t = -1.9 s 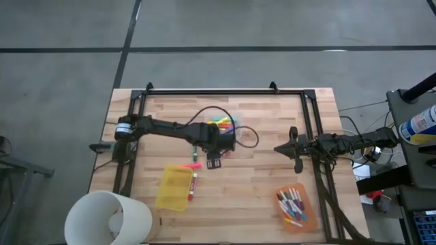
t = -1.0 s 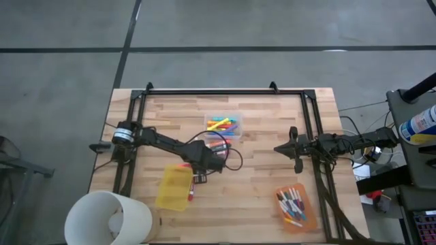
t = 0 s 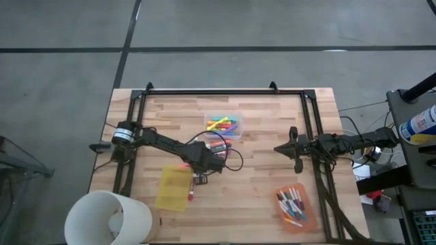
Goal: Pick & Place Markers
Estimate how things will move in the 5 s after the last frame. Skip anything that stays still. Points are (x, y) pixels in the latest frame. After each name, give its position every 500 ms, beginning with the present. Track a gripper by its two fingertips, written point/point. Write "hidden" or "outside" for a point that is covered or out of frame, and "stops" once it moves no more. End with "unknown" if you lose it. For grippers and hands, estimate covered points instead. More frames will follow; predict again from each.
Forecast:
pink highlighter: (190, 165) (202, 163) (209, 160) hidden hidden hidden (226, 127) stops
robot's left gripper: (203, 164)/(204, 167) (217, 162)/(218, 164) (227, 158)/(227, 161) (231, 142)/(232, 144) (236, 117)/(236, 120) (236, 117)/(237, 120) (235, 116)/(236, 119) (234, 114)/(235, 120) (228, 141)/(229, 147) (218, 144)/(219, 150) (215, 150)/(216, 156)

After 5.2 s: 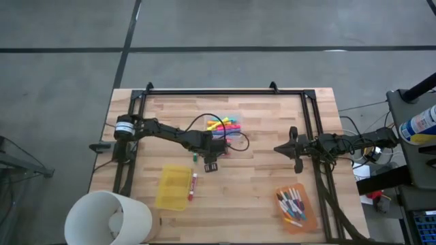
magenta-capped white marker: (218, 154) (219, 153) hidden hidden hidden hidden (179, 187) (180, 187) stops
robot's left gripper: (215, 152)/(215, 157) (219, 155)/(219, 156) (212, 160)/(213, 162) (190, 177)/(191, 180) (174, 184)/(176, 185) (173, 187)/(178, 189) (179, 184)/(185, 187) (196, 162)/(202, 165) (200, 138)/(206, 139) (194, 140)/(200, 142) (197, 145)/(203, 147)

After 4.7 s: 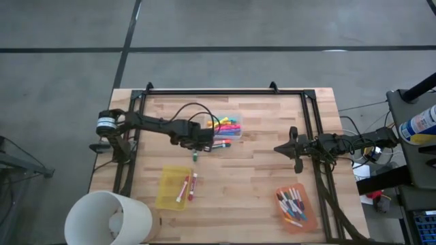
green-capped white marker: (196, 149) (195, 149) (195, 148) (198, 148) hidden hidden hidden hidden hidden (169, 188) (172, 189)
robot's left gripper: (195, 144)/(201, 145) (195, 146)/(201, 148) (197, 147)/(198, 148) (199, 146)/(201, 147) (201, 158)/(203, 159) (188, 181)/(190, 181) (184, 184)/(186, 185) (180, 184)/(186, 185) (205, 181)/(211, 183) (228, 177)/(233, 180) (223, 185)/(230, 189)

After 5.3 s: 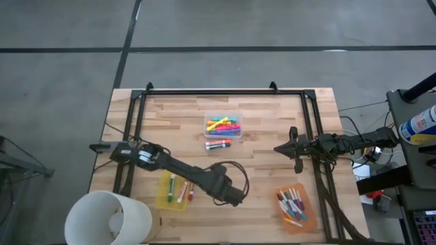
red-capped white marker: (193, 186) (193, 186) (193, 187) (196, 188) (200, 188) (200, 189) (195, 194) (176, 193) (174, 194) (178, 195) (178, 195)
robot's left gripper: (208, 181)/(214, 185) (198, 180)/(204, 183) (194, 178)/(200, 182) (201, 183)/(204, 184) (209, 183)/(210, 184) (207, 181)/(208, 182) (202, 184)/(204, 185) (183, 186)/(185, 187) (174, 182)/(180, 185) (184, 178)/(190, 183) (224, 158)/(228, 165)

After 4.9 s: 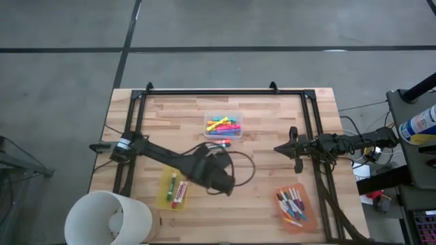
dark-teal-capped white marker: (219, 146) hidden hidden hidden hidden hidden (219, 146) hidden (218, 156) (218, 164) (215, 171)
robot's left gripper: (218, 160)/(222, 167) (227, 145)/(230, 152) (226, 136)/(228, 143) (217, 137)/(218, 143) (215, 136)/(216, 143) (219, 142)/(219, 149) (220, 145)/(220, 151) (219, 148)/(220, 154) (220, 154)/(221, 156) (223, 164)/(223, 165) (220, 171)/(220, 173)

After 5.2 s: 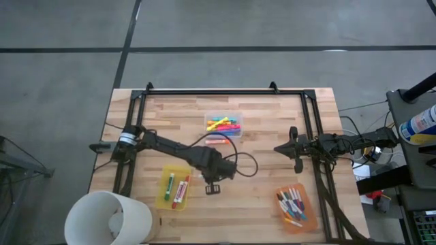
dark-teal-capped white marker: (213, 174) hidden hidden hidden hidden hidden hidden hidden (175, 192) stops
robot's left gripper: (216, 174)/(216, 176) (205, 186)/(205, 187) (216, 206)/(217, 209) (216, 224)/(219, 233) (218, 221)/(218, 223) (211, 201)/(212, 203) (193, 191)/(194, 192) (178, 190)/(179, 191) (178, 185)/(187, 193) (199, 172)/(204, 184) (219, 159)/(222, 171)

